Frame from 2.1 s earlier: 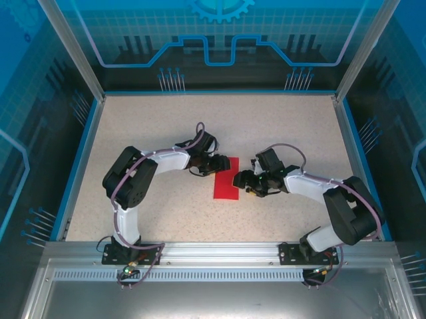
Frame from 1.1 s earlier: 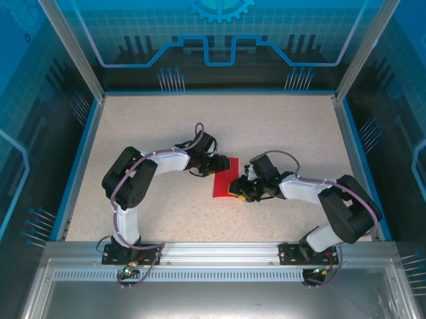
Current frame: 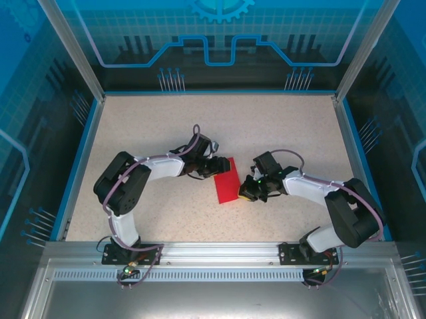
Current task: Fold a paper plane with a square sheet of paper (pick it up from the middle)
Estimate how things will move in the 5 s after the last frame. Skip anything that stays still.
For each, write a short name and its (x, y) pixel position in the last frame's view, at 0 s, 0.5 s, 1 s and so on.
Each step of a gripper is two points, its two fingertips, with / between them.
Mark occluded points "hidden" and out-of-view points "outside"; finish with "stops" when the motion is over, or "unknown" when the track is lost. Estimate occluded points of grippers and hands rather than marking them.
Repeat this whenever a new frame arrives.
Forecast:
robot's left gripper: (219, 173)/(229, 170) (219, 175)/(228, 172) (219, 175)/(228, 172) (216, 170)/(225, 168) (214, 172)/(223, 171) (214, 173)/(223, 171) (214, 173)/(223, 171) (214, 173)/(223, 171) (214, 172)/(223, 171) (205, 166)/(214, 163) (197, 169)/(206, 165)
robot's right gripper: (240, 195)/(240, 196) (238, 192)/(239, 193) (226, 185)/(226, 185) (222, 186)/(222, 186) (220, 185)/(220, 185) (220, 186)/(220, 186) (220, 186)/(220, 186) (219, 186)/(219, 186) (219, 186)/(219, 186) (215, 185)/(219, 186) (215, 185)/(219, 186)

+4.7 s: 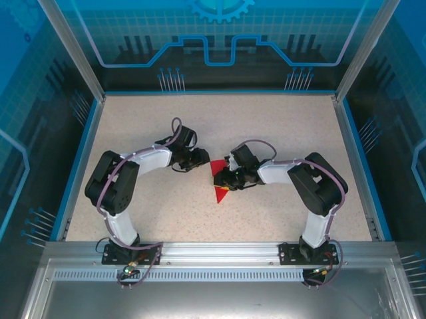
robot's left gripper: (198, 165)/(207, 162) (198, 171)/(207, 167) (207, 176)/(211, 174) (215, 180)/(215, 180) (215, 183)/(215, 183) stops
robot's right gripper: (214, 184)/(219, 186) (216, 185)/(219, 186) (218, 186)/(218, 186) (218, 186)/(218, 186) (218, 186)/(218, 186) (218, 186)/(218, 186) (222, 186)/(222, 186) (228, 183)/(228, 183) (236, 173)/(236, 173) (224, 181)/(224, 181) (243, 171)/(243, 171)

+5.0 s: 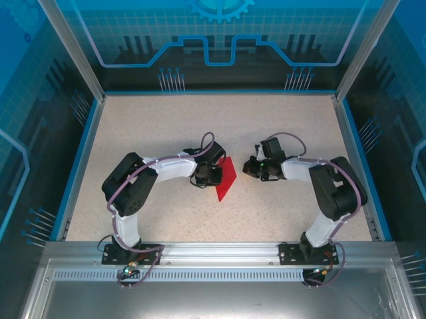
robot's left gripper: (214, 185)/(214, 185) (214, 185)/(214, 185) (214, 185)/(214, 185) (214, 185)/(214, 185) (214, 185)/(214, 185) (216, 184)/(217, 184) (222, 188)/(224, 188) (224, 192)/(225, 192) (223, 195)/(225, 195) (221, 199)/(222, 199) (219, 202)/(220, 202)
robot's right gripper: (244, 170)/(244, 170) (226, 186)/(226, 186) (222, 193)/(222, 193) (224, 193)/(224, 193) (227, 182)/(227, 182) stops

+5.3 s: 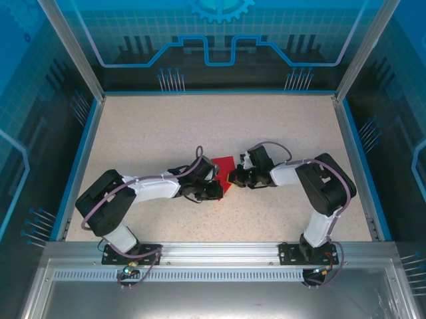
robot's left gripper: (220, 196)/(222, 196) (224, 196)/(225, 196) (225, 193)/(225, 193) (222, 195)/(222, 195) (222, 194)/(222, 194) (221, 194)/(221, 194) (220, 194)/(220, 194) (216, 188)/(219, 188) (224, 178)/(226, 177) (221, 178)/(223, 178) (220, 180)/(222, 179)
robot's right gripper: (229, 181)/(229, 181) (234, 180)/(234, 180) (234, 180)/(234, 180) (234, 179)/(234, 179) (227, 185)/(227, 185) (226, 187)/(226, 187) (248, 174)/(248, 174) (246, 169)/(251, 172) (239, 173)/(247, 177) (235, 175)/(242, 179) (237, 176)/(244, 179)

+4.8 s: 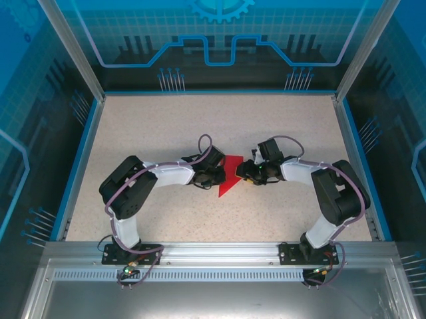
red paper sheet: (230, 173) (230, 173) (231, 167) (231, 161) (232, 163) (233, 173) (232, 176) (232, 176) (232, 177) stops
robot's left gripper: (220, 180)/(222, 179) (220, 180)/(221, 179) (215, 177)/(220, 176) (196, 162)/(214, 159) (198, 167)/(218, 171) (216, 172)/(228, 183) (223, 174)/(230, 184) (223, 178)/(227, 183) (224, 180)/(226, 182) (224, 183)/(226, 184) (228, 185)/(229, 185)
robot's right gripper: (237, 175)/(244, 179) (234, 176)/(239, 178) (236, 175)/(236, 175) (235, 167)/(235, 167) (232, 161)/(232, 161) (236, 175)/(236, 175) (235, 177)/(235, 177) (235, 177)/(235, 177) (233, 162)/(247, 176) (237, 167)/(249, 175) (232, 173)/(242, 176)

